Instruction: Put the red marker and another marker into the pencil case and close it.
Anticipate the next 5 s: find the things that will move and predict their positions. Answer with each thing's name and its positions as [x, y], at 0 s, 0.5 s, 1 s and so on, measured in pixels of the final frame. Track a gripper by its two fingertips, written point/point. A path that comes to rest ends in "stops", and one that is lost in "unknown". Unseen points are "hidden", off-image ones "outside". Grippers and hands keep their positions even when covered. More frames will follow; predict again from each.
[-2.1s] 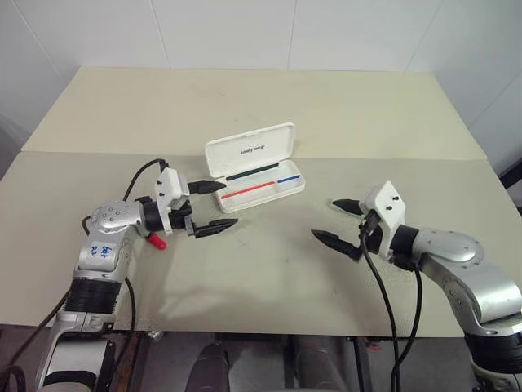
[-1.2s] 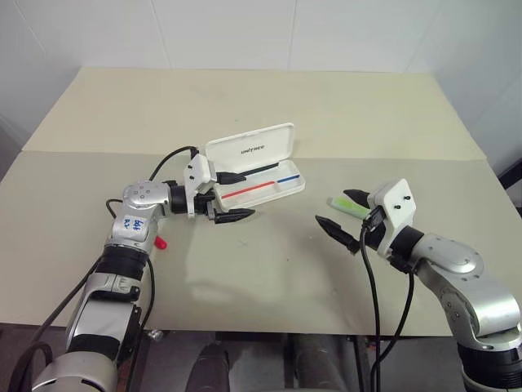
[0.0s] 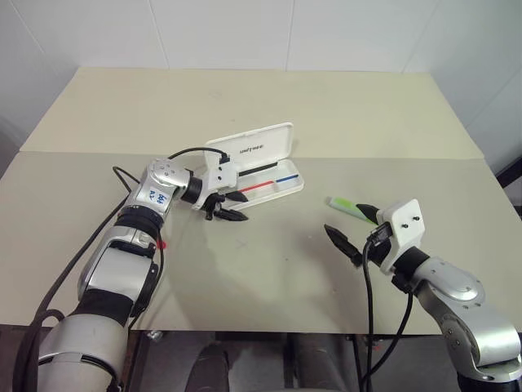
white pencil case: [254, 168] [266, 171] [266, 195] [266, 211] [266, 217] stops
left gripper: [248, 200]/[249, 219] [249, 205]/[252, 211] [246, 231]/[248, 237] [246, 250]/[247, 256] [250, 248]/[251, 267] [251, 237]/[252, 278] [222, 223]/[220, 266] [179, 209]/[173, 249] [163, 214]/[153, 252] [152, 218]/[138, 254] [159, 225]/[146, 251]
right gripper: [356, 205]/[324, 225] [359, 203]/[329, 224] [370, 202]/[343, 225] [380, 208]/[354, 233] [381, 211]/[356, 238] [375, 204]/[351, 232] [367, 202]/[344, 231] [359, 205]/[339, 239] [350, 209]/[335, 252] stops

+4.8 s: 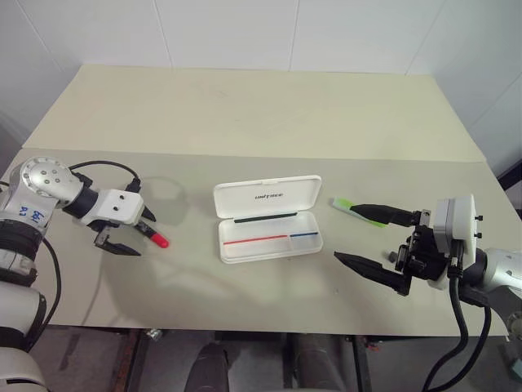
red-capped marker: [146, 229] [147, 229] [153, 201] [214, 171] [264, 167] [277, 197] [283, 218] [278, 223] [276, 224] stops
left gripper: [157, 220]/[141, 255] [162, 231]/[154, 245] [172, 197]/[170, 207] [233, 161]/[233, 174] [283, 156]/[284, 169] [295, 192]/[295, 202] [299, 213]/[298, 225] [293, 211]/[293, 235] [296, 211]/[294, 247] [306, 219]/[301, 270] [285, 212]/[274, 260]
right gripper: [349, 208]/[334, 253] [352, 209]/[335, 252] [364, 206]/[346, 249] [366, 205]/[348, 247] [367, 205]/[349, 247] [369, 210]/[349, 250] [370, 213]/[348, 253] [370, 211]/[348, 250] [370, 208]/[348, 246] [370, 205]/[348, 241] [374, 199]/[350, 227]

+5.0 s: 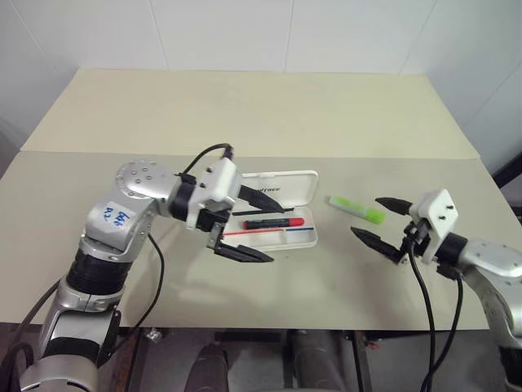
white pencil case: [266, 212] [266, 212] [261, 213] [260, 213] [260, 214] [259, 214] stops
green highlighter: [356, 210] [358, 211] [355, 208] [323, 204] [291, 200] [261, 209] [249, 224] [238, 237] [239, 239] stops
left gripper: [285, 212]/[274, 260] [251, 205]/[240, 254] [222, 206]/[211, 256] [213, 200]/[206, 249] [205, 194]/[200, 241] [196, 193]/[193, 238] [186, 199]/[185, 244] [178, 203]/[178, 249] [182, 201]/[182, 247] [186, 199]/[185, 245] [183, 216]/[182, 257]
right gripper: [374, 199]/[350, 227] [358, 197]/[342, 222] [355, 198]/[342, 217] [322, 194]/[312, 214] [290, 191]/[283, 211] [261, 202]/[255, 222] [250, 217]/[246, 235] [239, 229]/[237, 245] [234, 217]/[231, 244] [229, 206]/[225, 243] [215, 201]/[207, 241]

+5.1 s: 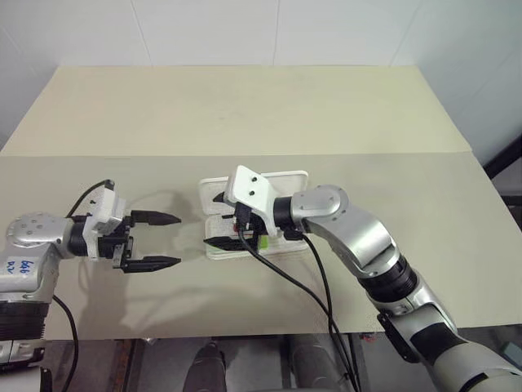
white pencil case: [255, 214] [259, 214] [263, 214] [266, 213] [271, 212] [268, 211] stops
red-capped marker: [263, 225] [267, 225] [270, 224] [272, 224] [277, 223] [275, 222] stops
green highlighter: [239, 242] [242, 241] [245, 241] [251, 241] [255, 239] [254, 238] stops
small grey eraser: hidden [392, 256] [395, 256] [396, 258] [400, 260] [397, 257] [397, 257] [391, 241] [321, 219] [299, 226] [298, 237]
left gripper: [182, 220]/[181, 260] [190, 212]/[196, 247] [210, 207]/[215, 239] [214, 207]/[216, 241] [197, 191]/[196, 232] [195, 195]/[193, 239] [195, 194]/[193, 238] [197, 195]/[195, 239] [202, 191]/[200, 236] stops
right gripper: [212, 200]/[203, 240] [266, 214]/[257, 266] [273, 212]/[263, 256] [294, 212]/[283, 255] [367, 229]/[356, 265] [400, 234]/[387, 265] [399, 247]/[389, 265] [394, 236]/[387, 246] [320, 213]/[316, 225] [299, 220]/[296, 232] [295, 211]/[295, 245]

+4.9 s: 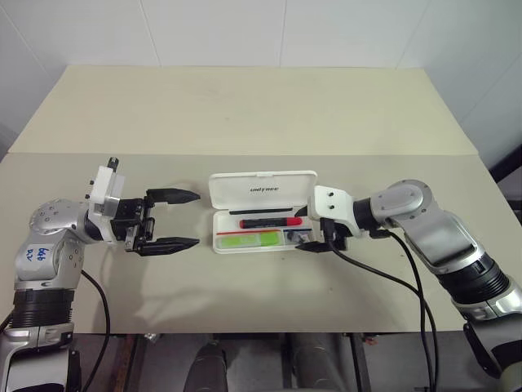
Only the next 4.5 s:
white pencil case: [264, 212] [266, 212] [263, 211] [266, 211] [267, 215] [267, 219] [269, 225] [270, 229] stops
left gripper: [201, 197]/[200, 241] [202, 189]/[204, 232] [203, 159]/[210, 200] [207, 151]/[207, 154] [228, 167]/[228, 170] [249, 182]/[249, 186] [254, 207]/[253, 211] [255, 225]/[254, 228] [263, 188]/[262, 191] [227, 185]/[227, 198]
right gripper: [294, 215]/[294, 247] [301, 198]/[297, 237] [328, 177]/[312, 212] [343, 165]/[325, 202] [355, 167]/[340, 207] [368, 169]/[356, 211] [366, 171]/[353, 212] [361, 172]/[347, 213] [361, 171]/[347, 212] [361, 169]/[349, 209]

